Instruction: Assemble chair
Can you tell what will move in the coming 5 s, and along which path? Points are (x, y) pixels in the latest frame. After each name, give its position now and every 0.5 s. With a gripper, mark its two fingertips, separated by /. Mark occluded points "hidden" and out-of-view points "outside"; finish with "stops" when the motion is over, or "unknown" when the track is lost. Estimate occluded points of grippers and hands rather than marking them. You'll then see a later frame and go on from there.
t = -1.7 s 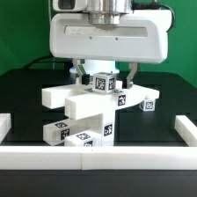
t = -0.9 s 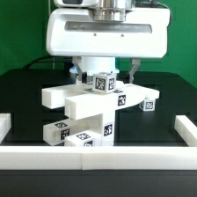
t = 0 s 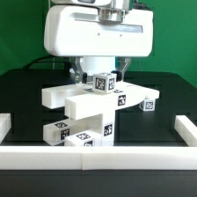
white cube nut with markers: (105, 83) (105, 83) (106, 83) (105, 83) (102, 83) (98, 83) (99, 84) (100, 84) (102, 84) (105, 84) (108, 84)
gripper: (84, 82)/(114, 81) (91, 81)/(120, 80) (98, 81)/(111, 80) (97, 81)/(112, 81) (97, 80)/(113, 82) (92, 80)/(107, 82) (94, 80)/(105, 83) (97, 80)/(104, 83) (101, 81)/(104, 83) (107, 81)/(104, 83) (111, 81)/(103, 83)

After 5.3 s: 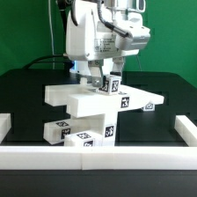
white cube nut with markers: (109, 85) (104, 86) (104, 86) (104, 86) (104, 86) (104, 86) (104, 86) (104, 86) (105, 86) (106, 86) (107, 87)
gripper: (113, 82)/(102, 85) (112, 81)/(109, 88) (104, 81)/(116, 88) (95, 81)/(121, 87) (87, 81)/(121, 86) (96, 83)/(111, 85) (97, 82)/(110, 85) (100, 82)/(108, 85) (102, 83)/(106, 86) (106, 83)/(105, 86) (110, 83)/(104, 86)

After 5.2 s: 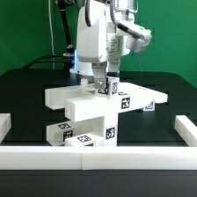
white cube nut with markers: (107, 87) (107, 87) (107, 87) (107, 87) (107, 87) (108, 87) (108, 87) (109, 87) (111, 87) (113, 88) (115, 88)
white chair assembly: (101, 111) (101, 111) (101, 111) (101, 111) (101, 111) (102, 111) (102, 111) (103, 111) (105, 111) (106, 111) (110, 111)
gripper: (111, 82)/(103, 87) (109, 81)/(117, 88) (102, 81)/(124, 88) (95, 81)/(126, 87) (91, 82)/(125, 86) (100, 83)/(116, 85) (102, 83)/(114, 86) (104, 83)/(113, 86) (108, 83)/(112, 86) (111, 83)/(111, 86) (116, 84)/(111, 86)

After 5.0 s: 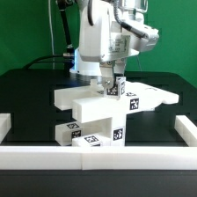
white cube nut with markers: (115, 88) (117, 88) (116, 88) (116, 88) (116, 88) (116, 88) (116, 88) (116, 88) (117, 88) (118, 88) (119, 89)
white chair assembly: (110, 111) (111, 112) (111, 112) (111, 112) (111, 112) (111, 112) (111, 112) (111, 112) (112, 112) (113, 112) (115, 112)
gripper: (116, 84)/(111, 86) (120, 84)/(108, 88) (117, 82)/(117, 90) (109, 81)/(125, 89) (103, 81)/(131, 89) (107, 83)/(124, 87) (109, 84)/(122, 87) (112, 83)/(120, 87) (114, 83)/(118, 87) (118, 84)/(116, 87) (122, 84)/(115, 87)

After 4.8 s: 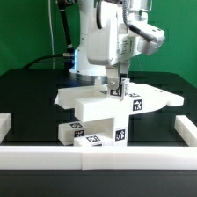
white cube nut with markers: (119, 89) (120, 89) (121, 89) (121, 89) stops
white chair assembly: (114, 112) (115, 112) (117, 112) (118, 112) (118, 112) (118, 112) (118, 112) (118, 112) (121, 112) (125, 112) (126, 112)
gripper: (120, 84)/(116, 87) (125, 84)/(118, 87) (129, 82)/(116, 89) (124, 80)/(128, 88) (116, 80)/(136, 88) (110, 80)/(139, 87) (115, 82)/(132, 86) (117, 82)/(129, 85) (119, 82)/(127, 86) (122, 82)/(126, 86) (121, 78)/(130, 86)

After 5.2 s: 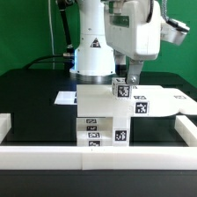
gripper: (121, 73)/(132, 80) (134, 66)/(143, 72) (129, 67)/(145, 74) (123, 67)/(153, 71) (119, 69)/(153, 71) (128, 68)/(161, 69) (127, 71)/(159, 72) (132, 75)/(162, 76) (136, 78)/(165, 80) (140, 79)/(168, 82) (140, 81)/(167, 83)

